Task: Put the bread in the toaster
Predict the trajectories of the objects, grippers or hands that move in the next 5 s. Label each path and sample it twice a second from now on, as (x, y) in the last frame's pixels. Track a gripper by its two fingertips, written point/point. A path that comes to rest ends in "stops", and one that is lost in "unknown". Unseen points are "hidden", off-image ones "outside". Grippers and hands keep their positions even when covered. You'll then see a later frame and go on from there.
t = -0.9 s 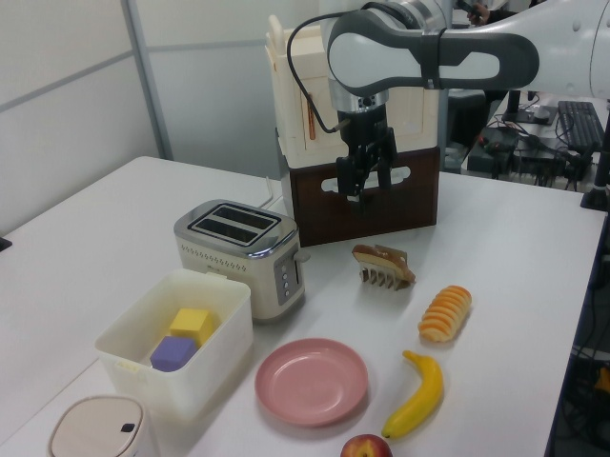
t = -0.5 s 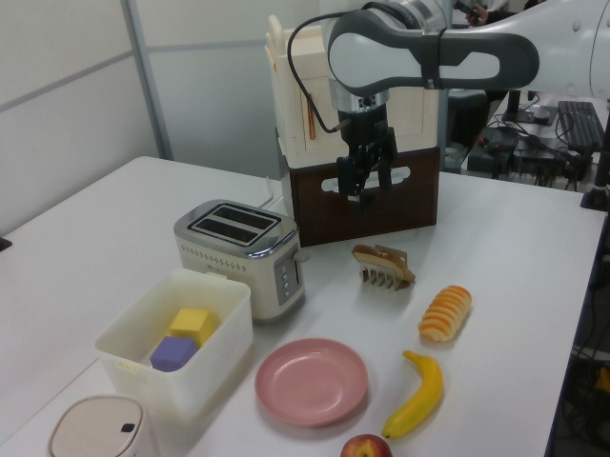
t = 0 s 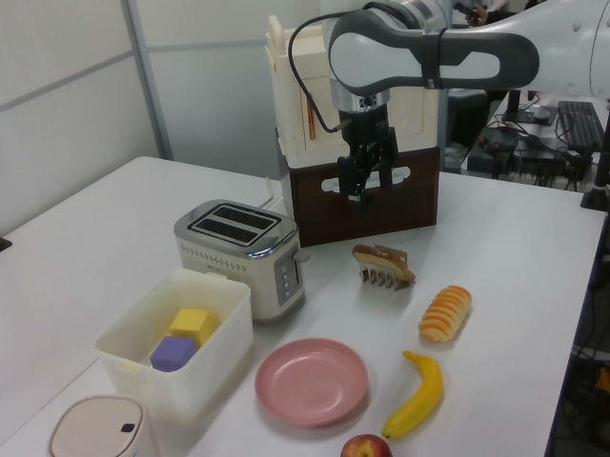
slice of bread: (383, 266) (383, 266) (383, 266) (383, 266) (383, 266) (383, 266) (383, 266) (370, 236) (319, 179) (275, 159) (252, 175)
gripper: (386, 189)/(361, 211) (386, 190)/(361, 212) (386, 190)/(362, 212) (379, 187)/(354, 209) (386, 182)/(364, 208) (384, 218)/(368, 248) (384, 241)/(375, 259) (370, 219)/(368, 222) (326, 156)/(323, 159) (282, 148)/(278, 149) (254, 172)/(251, 173)

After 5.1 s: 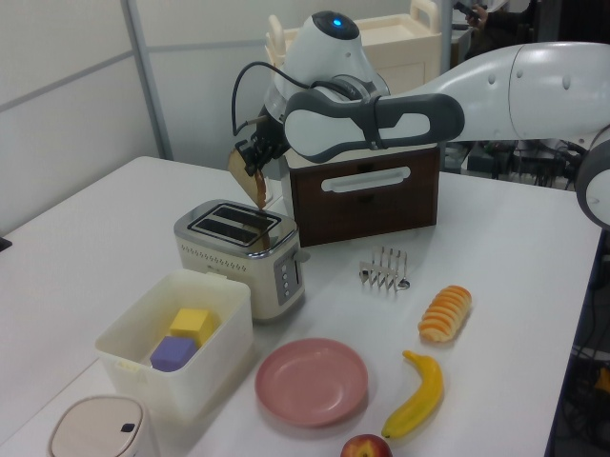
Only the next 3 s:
slice of bread: (248, 178) (240, 182) (246, 208) (244, 216) (240, 217) (237, 219) (235, 220)
gripper: (254, 170)/(250, 172) (251, 168)/(247, 169) (261, 206)/(257, 208) (270, 207)/(260, 210) (286, 183)/(250, 188) (313, 195)/(277, 206) (366, 191)/(332, 208)

